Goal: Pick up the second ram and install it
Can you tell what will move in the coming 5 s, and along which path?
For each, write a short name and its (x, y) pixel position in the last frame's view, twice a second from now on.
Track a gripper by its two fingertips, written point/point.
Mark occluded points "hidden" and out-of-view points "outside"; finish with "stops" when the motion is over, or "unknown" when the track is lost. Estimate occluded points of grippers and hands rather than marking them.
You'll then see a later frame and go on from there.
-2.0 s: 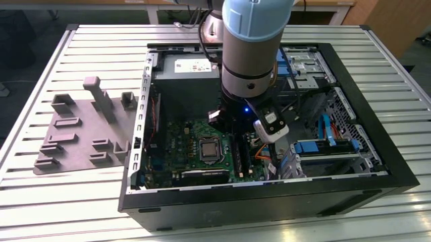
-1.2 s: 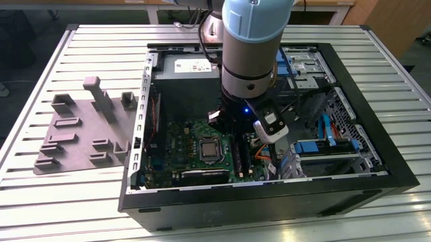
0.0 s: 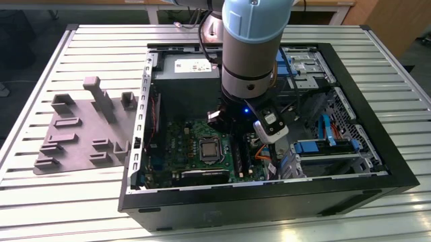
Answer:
gripper: (240, 142)/(236, 142) (241, 142)/(234, 142) (241, 140)/(235, 141) (242, 137)/(235, 138) (243, 135)/(236, 135) (243, 133)/(236, 133) (244, 132)/(236, 132) (244, 132)/(236, 132) (244, 132)/(236, 132) (240, 132)/(240, 132) (240, 132)/(240, 132)

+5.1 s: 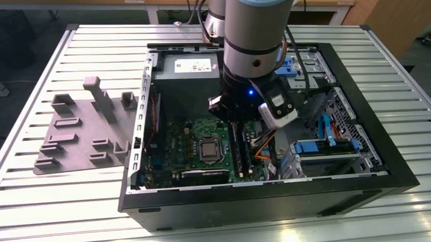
gripper: (240, 132)/(240, 132) (240, 131)/(240, 131) (240, 129)/(239, 129) (239, 127)/(239, 127) (239, 124)/(238, 124) stops

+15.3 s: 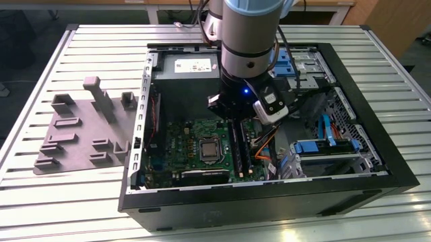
gripper: (238, 128)/(237, 128) (238, 130)/(238, 130) (238, 132)/(238, 132) (239, 135)/(238, 135) (239, 136)/(239, 136) (239, 138)/(239, 138) (240, 140)/(239, 140) (240, 142)/(240, 142) (240, 144)/(240, 144) (241, 146)/(240, 146) (241, 148)/(241, 148)

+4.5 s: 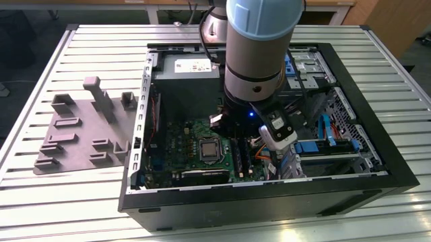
gripper: (241, 146)/(240, 146) (241, 148)/(241, 148) (241, 150)/(241, 150) (242, 152)/(241, 152) (242, 154)/(242, 154) (242, 156)/(242, 156) stops

